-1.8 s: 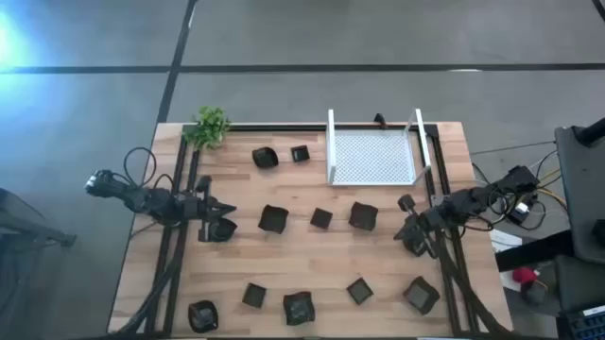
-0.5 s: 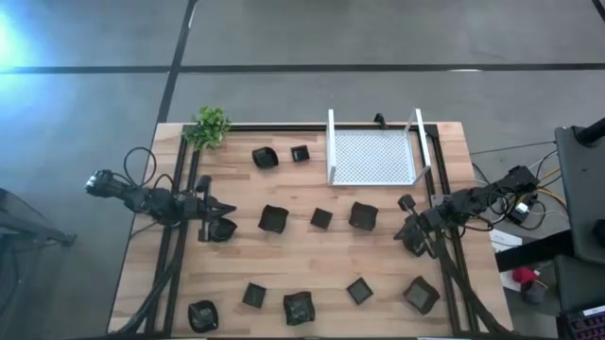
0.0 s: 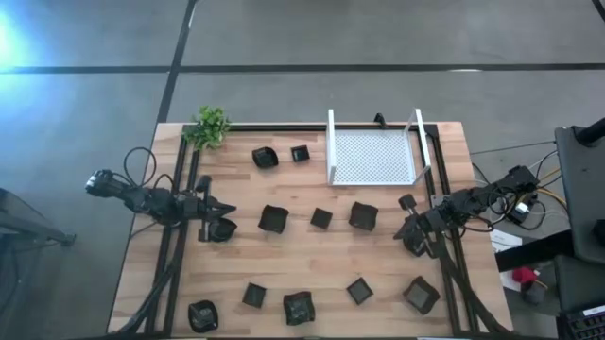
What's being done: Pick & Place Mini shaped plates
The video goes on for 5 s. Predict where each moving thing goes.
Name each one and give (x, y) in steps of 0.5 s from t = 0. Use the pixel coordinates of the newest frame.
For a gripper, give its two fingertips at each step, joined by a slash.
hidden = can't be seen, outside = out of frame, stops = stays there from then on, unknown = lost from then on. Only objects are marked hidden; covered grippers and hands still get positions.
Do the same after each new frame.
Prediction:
robot's right gripper: (394, 239)/(394, 239) (395, 238)/(395, 238) (388, 219)/(388, 219) (385, 210)/(385, 210) (377, 208)/(377, 208) (367, 203)/(368, 201) (363, 210)/(366, 205) (363, 211)/(367, 207) stops

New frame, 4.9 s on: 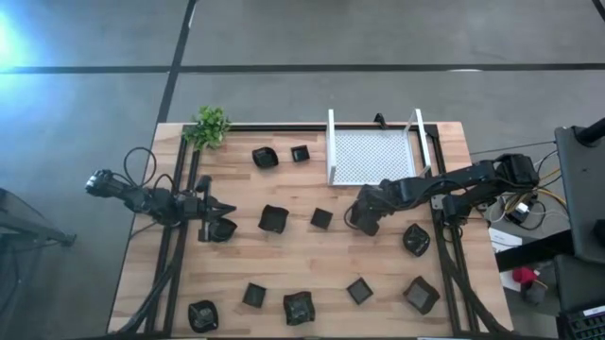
black square wavy plate: (363, 216) (363, 216) (363, 214) (363, 213) (361, 212) (360, 212) (358, 206) (365, 182) (378, 151) (385, 144) (387, 144)
robot's right gripper: (365, 211)/(365, 211) (365, 207)/(365, 207) (365, 204)/(366, 202) (366, 206)/(369, 201) (368, 209)/(371, 204) (370, 208)/(370, 207) (369, 204)/(369, 204) (378, 178)/(378, 178) (391, 146)/(391, 146) (392, 137)/(392, 137) (395, 138)/(395, 138)

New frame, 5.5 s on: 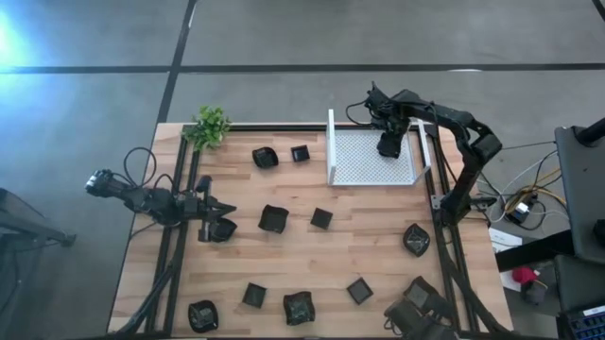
robot's right gripper: (396, 137)/(396, 137) (393, 137)/(393, 137) (392, 137)/(392, 137) (393, 136)/(393, 136) (392, 136)/(393, 134) (393, 134)/(393, 132) (387, 123)/(387, 123) (372, 149)/(372, 149) (363, 183)/(363, 183) (358, 190)/(358, 190) (358, 190)/(358, 190)

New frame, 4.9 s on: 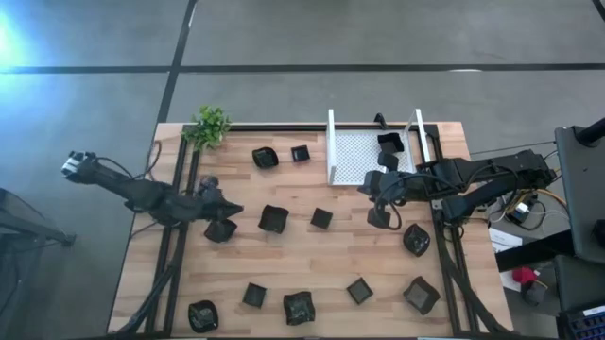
black leaf-shaped plate: (220, 230) (220, 230) (220, 230) (220, 230) (220, 230) (220, 230) (220, 230) (221, 233) (221, 236) (223, 241) (224, 244)
robot's left gripper: (243, 208)/(243, 208) (230, 224)/(230, 224) (231, 225)/(231, 225) (230, 219)/(231, 224) (228, 215)/(229, 220) (227, 214)/(228, 219) (228, 215)/(229, 220) (227, 220)/(228, 225) (226, 226)/(226, 230) stops

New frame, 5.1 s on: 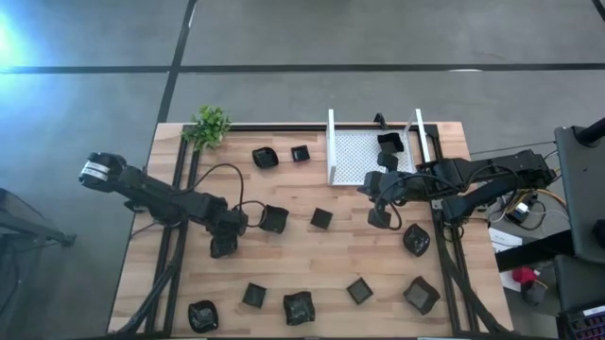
black leaf-shaped plate: (224, 245) (224, 247) (229, 248) (246, 234) (267, 205) (285, 186) (299, 186) (306, 188) stops
robot's left gripper: (226, 230)/(227, 235) (224, 238)/(225, 238) (229, 239)/(229, 239) (245, 226)/(245, 226) (264, 188)/(264, 188) (277, 178)/(277, 178) (292, 180)/(292, 180) (298, 183)/(298, 183) (298, 184)/(298, 184) (299, 184)/(299, 184) (297, 182)/(302, 188)
robot's right gripper: (359, 190)/(359, 190) (359, 190)/(359, 190) (358, 190)/(358, 190) (358, 190)/(358, 190) (346, 187)/(346, 187) (333, 189)/(333, 189) (325, 195)/(326, 188) (317, 194)/(318, 187) (318, 191)/(318, 188) stops

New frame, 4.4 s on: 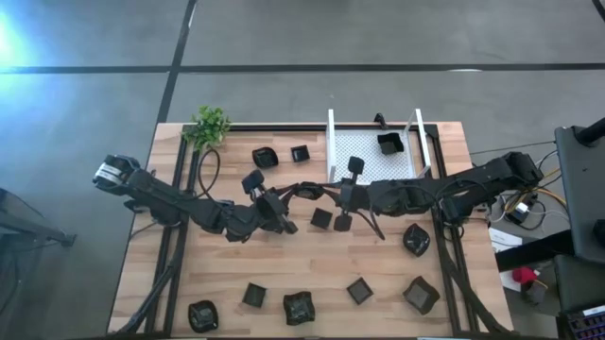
black leaf-shaped plate: (308, 191) (310, 191) (311, 191) (327, 178) (354, 140) (362, 131) (359, 143) (355, 142) stops
robot's left gripper: (299, 184)/(299, 184) (298, 182)/(302, 188) (295, 186)/(300, 193) (288, 190)/(293, 196) (286, 195)/(292, 202) stops
robot's right gripper: (318, 189)/(318, 188) (318, 189)/(318, 188) (321, 183)/(321, 182) (336, 166)/(336, 166) (364, 131)/(365, 131) (370, 124)/(370, 124) (363, 136)/(363, 136) (359, 133)/(359, 133) stops

